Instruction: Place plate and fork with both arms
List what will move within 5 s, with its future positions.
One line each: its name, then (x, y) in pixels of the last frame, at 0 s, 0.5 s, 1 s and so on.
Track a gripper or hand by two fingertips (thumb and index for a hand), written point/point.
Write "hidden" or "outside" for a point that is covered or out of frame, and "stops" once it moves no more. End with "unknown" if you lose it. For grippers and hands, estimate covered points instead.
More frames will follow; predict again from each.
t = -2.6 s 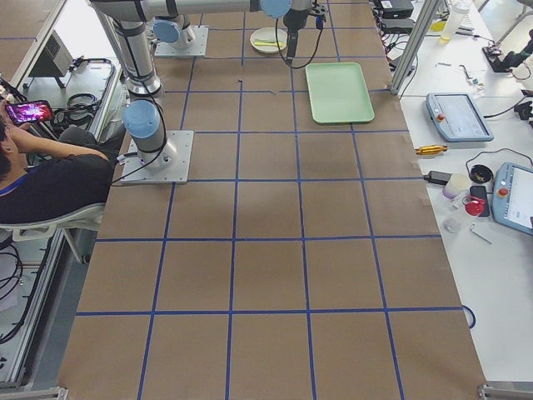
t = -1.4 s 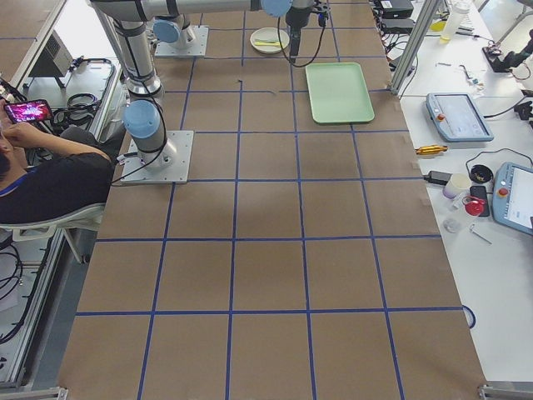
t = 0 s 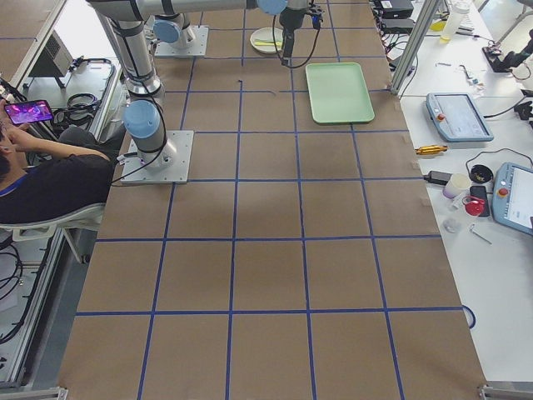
white round plate: (269, 40) (269, 40) (269, 40) (269, 40) (269, 40) (269, 40) (269, 40) hidden hidden hidden (317, 27)
hand on the left: (7, 113)/(4, 103) (7, 113)/(5, 103) (8, 113)/(5, 102) (9, 112)/(6, 100) (9, 112)/(9, 98) (10, 112)/(11, 96) (10, 112)/(8, 100) (10, 112)/(8, 99) (11, 112)/(10, 97) stops
robot's left gripper: outside/(283, 11) outside/(282, 9) outside/(279, 3) outside/(279, 8) outside/(284, 2) (278, 2)/(281, 10) (270, 18)/(272, 24) (268, 26)/(270, 30) (271, 29)/(271, 30) (283, 17)/(283, 18) (307, 17)/(307, 18)
robot's right gripper: (284, 50)/(284, 65) (292, 55)/(292, 71) (296, 58)/(295, 76) (294, 59)/(293, 76) (294, 62)/(293, 80) (295, 66)/(294, 83) stops

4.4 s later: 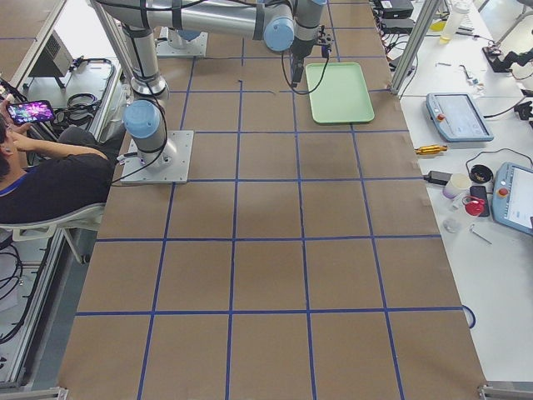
white round plate: hidden (315, 23) (332, 51) (334, 70) (333, 85) (332, 91) stops
yellow plastic fork: hidden hidden (334, 62) (333, 74) (331, 89) (331, 95) stops
pale green spoon: hidden hidden (331, 57) (329, 69) (328, 84) (327, 90) stops
robot's left gripper: (280, 21)/(280, 21) (301, 14)/(301, 14) (324, 42)/(325, 43) (330, 67)/(330, 67) (327, 76)/(327, 76) (331, 69)/(334, 72) (327, 34)/(329, 40) (317, 17)/(318, 24) stops
robot's right gripper: (294, 69)/(293, 86) (295, 69)/(295, 86) (295, 69)/(294, 86) (295, 69)/(294, 86) (295, 69)/(294, 86) (306, 69)/(306, 86) (326, 72)/(328, 89) (334, 80)/(336, 91) (331, 89)/(333, 97) stops

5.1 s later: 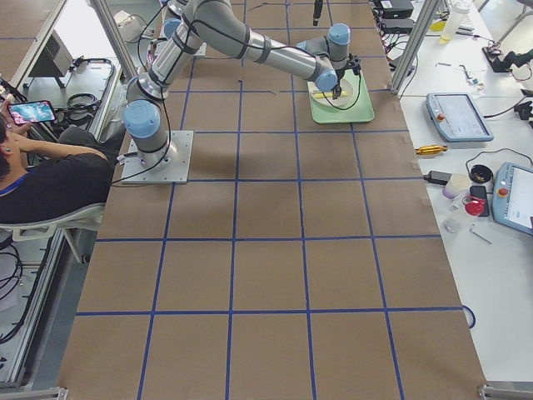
yellow plastic fork: (331, 95) (331, 95) (331, 95) (331, 95) (331, 94) (335, 97) (342, 101) (347, 106) (345, 113) stops
robot's right gripper: (332, 90)/(334, 99) (332, 92)/(335, 100) (332, 92)/(334, 101) (332, 94)/(333, 101) (332, 95)/(333, 98) (334, 91)/(334, 93) (341, 86)/(342, 89) (348, 106)/(349, 109) (346, 115)/(347, 117) (344, 111)/(346, 119) (333, 92)/(335, 109)

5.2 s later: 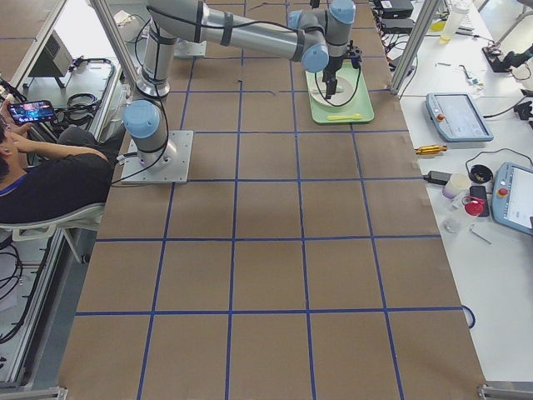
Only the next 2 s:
robot's left gripper: (312, 6)/(313, 15) (301, 3)/(304, 13) outside/(296, 6) outside/(286, 2) outside/(282, 0)
robot's right gripper: (325, 82)/(327, 98) (297, 62)/(298, 77) (287, 50)/(288, 65) stops

